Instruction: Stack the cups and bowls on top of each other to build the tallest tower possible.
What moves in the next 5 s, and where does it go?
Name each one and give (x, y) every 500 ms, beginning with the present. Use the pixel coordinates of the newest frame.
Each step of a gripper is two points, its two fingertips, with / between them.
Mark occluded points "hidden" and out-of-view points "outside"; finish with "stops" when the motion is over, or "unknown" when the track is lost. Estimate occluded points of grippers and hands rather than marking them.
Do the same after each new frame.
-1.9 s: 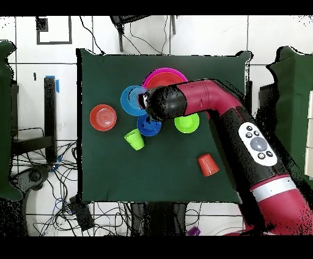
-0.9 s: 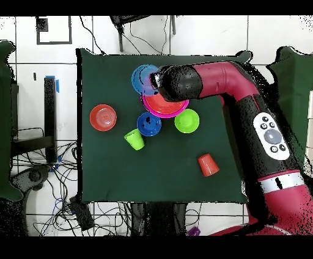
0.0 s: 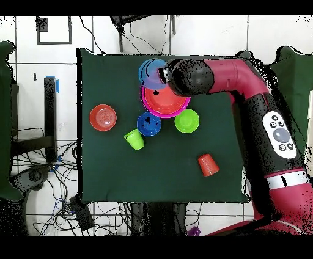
light blue translucent bowl: (154, 74) (166, 73) (169, 86) (168, 94) (168, 94) (168, 94) hidden (168, 94) stops
gripper: (171, 67)/(171, 67) (184, 66)/(184, 66) (181, 67)/(191, 63) (180, 68)/(190, 63) (180, 68)/(190, 64) (177, 72)/(187, 67) (160, 87)/(170, 82) (131, 102)/(143, 99) (126, 117)/(138, 115) (128, 123)/(139, 121) (128, 127)/(138, 124)

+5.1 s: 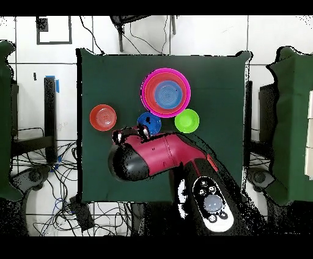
gripper: (128, 127)/(138, 125) (128, 132)/(137, 131) (127, 130)/(137, 130) (129, 132)/(139, 131) (131, 131)/(141, 131) (132, 129)/(142, 129) (132, 129)/(142, 129) (132, 129)/(142, 130) (138, 132)/(148, 132) (136, 126)/(146, 126) (142, 128)/(151, 129)

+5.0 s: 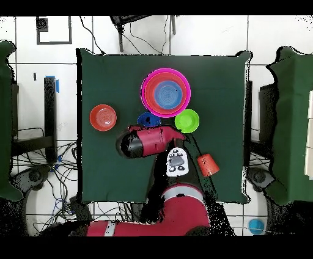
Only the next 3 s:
dark blue bowl: (149, 124) (149, 124) (149, 124) (149, 124) (151, 130) (150, 132) (148, 131)
gripper: (142, 128)/(151, 129) (141, 133)/(150, 134) (141, 132)/(150, 133) (149, 131)/(158, 133) (154, 130)/(162, 133) (152, 129)/(160, 131) (152, 128)/(159, 130)

